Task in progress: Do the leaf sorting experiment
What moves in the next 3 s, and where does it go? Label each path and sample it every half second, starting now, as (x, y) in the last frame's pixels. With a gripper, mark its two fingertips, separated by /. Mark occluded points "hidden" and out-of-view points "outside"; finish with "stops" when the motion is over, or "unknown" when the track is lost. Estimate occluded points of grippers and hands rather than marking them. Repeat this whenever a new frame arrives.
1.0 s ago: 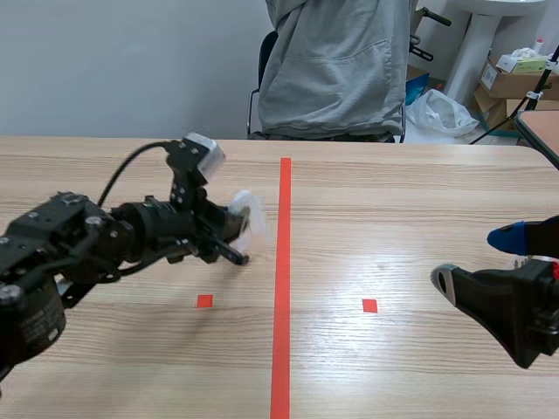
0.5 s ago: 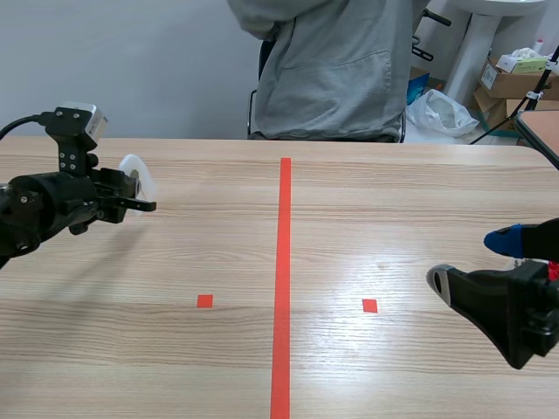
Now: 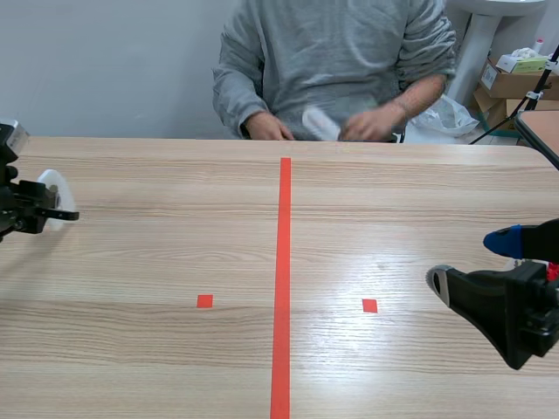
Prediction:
leaf sample in white plastic packet: (50, 201) (22, 228) (22, 240) (13, 237) stops
robot's left gripper: (48, 200)/(48, 200) (4, 242)/(4, 242) (18, 247)/(40, 250) outside/(48, 252) outside/(41, 206) (36, 161)/(107, 186) (83, 215)/(145, 257)

